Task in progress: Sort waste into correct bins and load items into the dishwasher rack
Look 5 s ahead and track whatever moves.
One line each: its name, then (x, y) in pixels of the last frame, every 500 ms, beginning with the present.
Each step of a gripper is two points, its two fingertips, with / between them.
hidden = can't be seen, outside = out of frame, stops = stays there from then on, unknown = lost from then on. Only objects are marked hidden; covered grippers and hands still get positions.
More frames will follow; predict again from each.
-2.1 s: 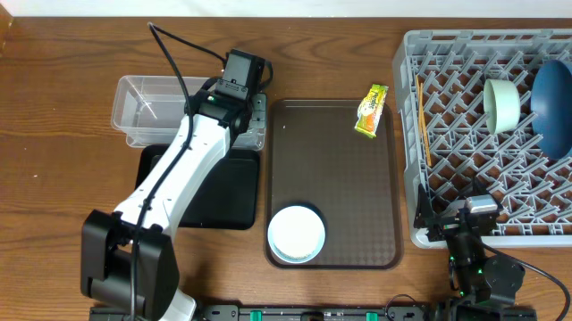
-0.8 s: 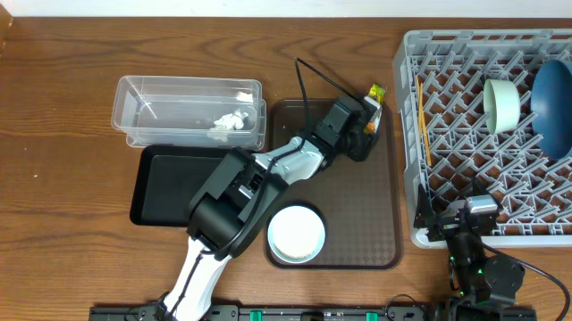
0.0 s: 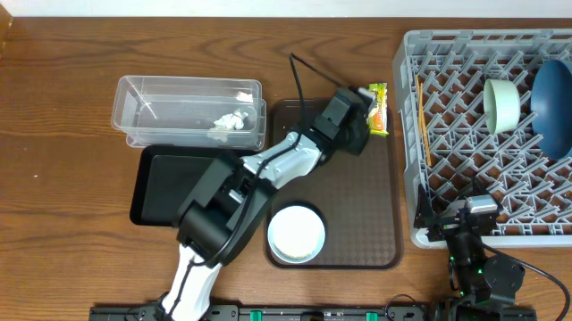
yellow snack wrapper: (378, 110) (380, 110) (374, 113) hidden hidden hidden hidden hidden hidden hidden (203, 116)
robot's left gripper: (358, 124)/(367, 128) (378, 106)/(389, 113) (371, 131)/(379, 136) (308, 138)/(316, 140) (291, 128)/(312, 133) (278, 131)/(299, 134) (282, 124)/(299, 126) (293, 126)/(294, 126) (229, 108)/(233, 108) (218, 111)/(242, 117) (276, 182)/(299, 188)

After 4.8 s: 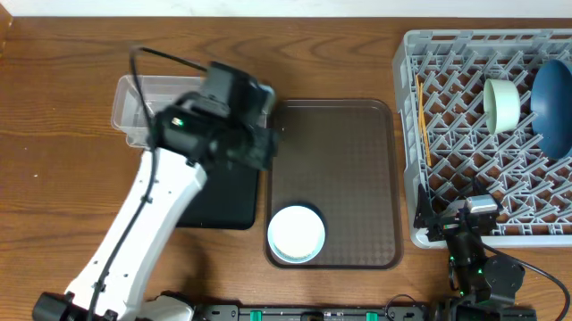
light blue bowl: (296, 234) (295, 231) (292, 218) (291, 195) (243, 180) (230, 182) (212, 180) (211, 177) (208, 177) (210, 177) (215, 175)
white rice: (296, 233) (296, 233) hidden hidden (229, 178) hidden (192, 201) (193, 197) stops
robot's left gripper: (249, 145)/(274, 153) (304, 208)/(323, 215) (312, 212)/(321, 215) (318, 204)/(319, 204) (269, 174)/(270, 174) (238, 174)/(238, 173) (210, 177)/(210, 177) (209, 176)/(209, 176) (207, 175)/(208, 175) (210, 174)/(210, 174) (213, 175)/(214, 175)

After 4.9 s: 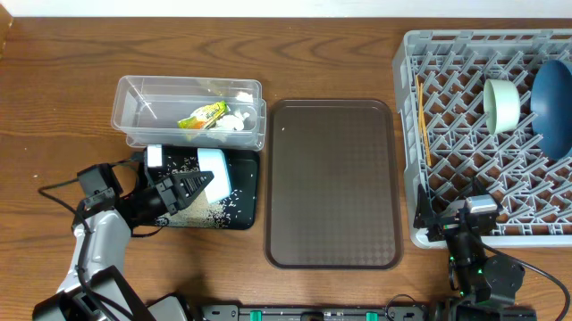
light blue bowl: (214, 175) (217, 177) (220, 175) (270, 147) (353, 118) (436, 88) (428, 108) (423, 113) stops
robot's left gripper: (213, 174)/(213, 174) (216, 175)/(216, 175) (219, 173)/(219, 173) (274, 147)/(274, 148) (354, 88)/(355, 88) (441, 82)/(442, 82) (434, 95)/(441, 92) (413, 91)/(426, 81) (413, 101)/(431, 94) (367, 80)/(385, 67) (261, 113)/(304, 116)

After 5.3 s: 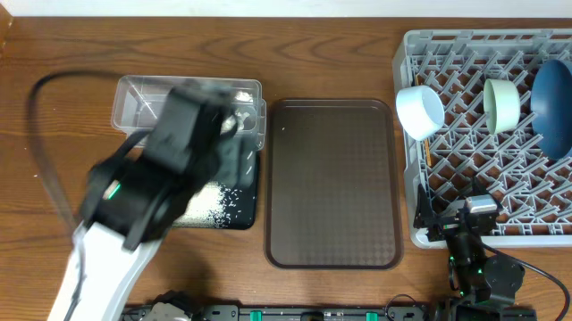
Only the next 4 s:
robot's left gripper: (183, 148)/(239, 156) (123, 171)/(189, 179) (134, 146)/(196, 156) (158, 174)/(209, 179) (168, 178)/(215, 182) stops

